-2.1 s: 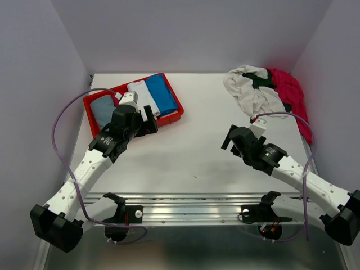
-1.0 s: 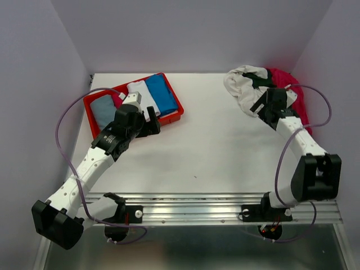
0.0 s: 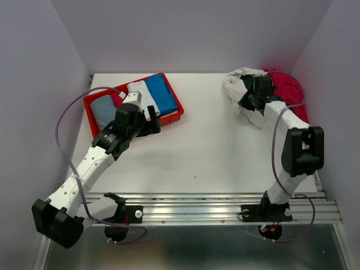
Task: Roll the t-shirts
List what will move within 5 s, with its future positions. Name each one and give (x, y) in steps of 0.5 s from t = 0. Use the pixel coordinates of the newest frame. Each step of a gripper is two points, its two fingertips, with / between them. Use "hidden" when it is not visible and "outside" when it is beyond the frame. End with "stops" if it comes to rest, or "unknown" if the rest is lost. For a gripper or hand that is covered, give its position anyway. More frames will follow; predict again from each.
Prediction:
white and green printed t-shirt: (251, 98) (243, 113) (234, 128) (227, 139) (225, 137) (227, 133) (226, 138) (225, 138) (205, 123) (176, 104) (187, 99)
robot's left gripper: (142, 126)/(160, 124) (139, 124)/(158, 121) (140, 124)/(158, 121) (142, 124)/(160, 122) (137, 124)/(156, 121) (142, 119)/(160, 117) (188, 155)/(204, 157) (204, 162)/(213, 163) (179, 126)/(179, 126) (118, 48)/(118, 48) (116, 54)/(116, 54)
robot's right gripper: (238, 104)/(238, 104) (208, 157)/(208, 157) (216, 133)/(229, 138) (237, 129)/(248, 135) (211, 109)/(211, 109) (244, 98)/(244, 98) (248, 105)/(248, 105) (247, 106)/(247, 106) (245, 105)/(245, 105) (254, 59)/(254, 59) (292, 54)/(292, 54)

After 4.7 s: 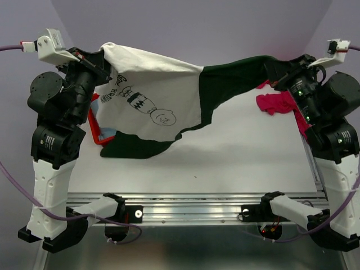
white and green printed t-shirt: (166, 97) (201, 101) (227, 103) (199, 128) (193, 133) (193, 133) (199, 136) (207, 140) (214, 150) (216, 152) (216, 152)
robot's left gripper: (108, 49)/(108, 49) (123, 56)/(123, 56) (144, 69)/(144, 69) (146, 81)/(163, 77) (139, 106)/(153, 102) (161, 144)/(174, 142) (179, 158)/(180, 158) (203, 163)/(203, 163) (208, 176)/(221, 178) (162, 128)/(172, 126) (140, 135)/(150, 131)
robot's right gripper: (268, 57)/(268, 57) (316, 49)/(316, 49) (330, 35)/(330, 35) (236, 81)/(252, 83) (233, 114)/(247, 118) (212, 161)/(224, 164) (220, 160)/(220, 160) (246, 151)/(246, 151) (253, 152)/(257, 155) (247, 137)/(262, 146) (239, 136)/(256, 145)

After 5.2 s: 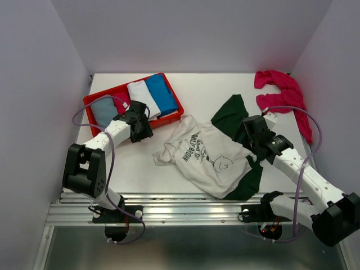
red bin of rolled t-shirts: (133, 109) (132, 102) (129, 94) (129, 93) (128, 90) stops
robot's left gripper: (140, 140)/(150, 136) (132, 134)/(141, 130) (123, 124)/(131, 120) (106, 126)/(114, 121) (106, 111)/(114, 106) (159, 108)/(173, 106) (193, 135)/(202, 137) (197, 130)/(201, 131) (192, 126)/(192, 126) (175, 118)/(175, 118) (175, 119)/(175, 119)
robot's right gripper: (237, 136)/(254, 145) (234, 136)/(251, 144) (233, 136)/(250, 144) (232, 136)/(249, 144) (232, 137)/(249, 145) (236, 135)/(252, 143) (244, 128)/(259, 138) (244, 132)/(259, 142) (244, 134)/(259, 143) (239, 118)/(252, 126) (231, 108)/(237, 113)

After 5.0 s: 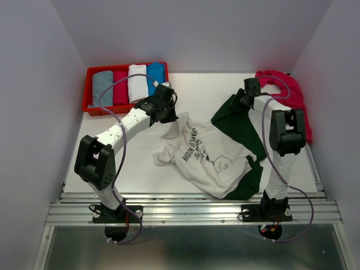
white and green printed t-shirt: (215, 151) (213, 146) (207, 135) (205, 132) (206, 147) (206, 150) (206, 149) (195, 144) (194, 145) (197, 148) (197, 148)
robot's left gripper: (175, 119)/(175, 119) (169, 115)/(169, 115) (148, 85)/(148, 85) (146, 106)/(146, 106) (150, 139)/(150, 139) (151, 139)/(151, 139) (148, 131)/(148, 131) (120, 102)/(120, 102) (134, 135)/(134, 135) stops
robot's right gripper: (231, 108)/(237, 112) (235, 103)/(235, 103) (275, 52)/(275, 52) (271, 105)/(271, 105) (252, 147)/(259, 153) (245, 152)/(254, 158) (246, 153)/(246, 153) (255, 106)/(256, 106) (242, 153)/(251, 163) (243, 149)/(250, 155) (247, 148)/(247, 148)

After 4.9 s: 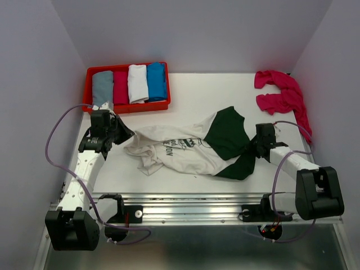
white and green printed t-shirt: (197, 148) (196, 147) (196, 148) (196, 148) (196, 148) (196, 148) (196, 148) (192, 145) (189, 125) (196, 146) (197, 146)
robot's left gripper: (133, 133)/(133, 133) (133, 133)/(133, 133) (131, 133)/(131, 133) (122, 141)/(133, 133) (126, 153)/(132, 146) (130, 154)/(135, 145) (133, 147)/(133, 147) (124, 121)/(124, 121) (114, 90)/(114, 90) (122, 129)/(134, 123) (141, 140)/(146, 136)
robot's right gripper: (247, 148)/(247, 148) (252, 123)/(252, 123) (248, 146)/(248, 146) (253, 144)/(253, 144) (253, 145)/(253, 145) (253, 145)/(253, 145) (253, 146)/(253, 146) (268, 114)/(268, 114) (293, 74)/(293, 74) (286, 124)/(286, 124) (269, 141)/(269, 141)

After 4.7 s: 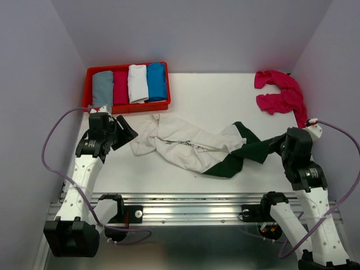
white and green printed t-shirt: (197, 146) (198, 146) (198, 147) (199, 147) (199, 147) (199, 147) (200, 148) (200, 148) (201, 148) (194, 136) (186, 127)
robot's left gripper: (126, 140)/(137, 134) (149, 138)/(155, 134) (156, 139)/(163, 134) (158, 138)/(164, 134) (162, 132)/(162, 132) (155, 115)/(155, 115) (143, 170)/(152, 162) (144, 166)/(152, 159) (150, 162)/(152, 160) (140, 110)/(140, 110) (113, 101)/(113, 101)
robot's right gripper: (276, 137)/(276, 137) (268, 141)/(268, 141) (266, 141)/(266, 141) (266, 141)/(266, 141) (265, 141)/(265, 141) (269, 142)/(269, 142) (271, 143)/(271, 143) (270, 143)/(270, 143) (268, 143)/(268, 143) (277, 106)/(277, 106) (306, 104)/(306, 104)

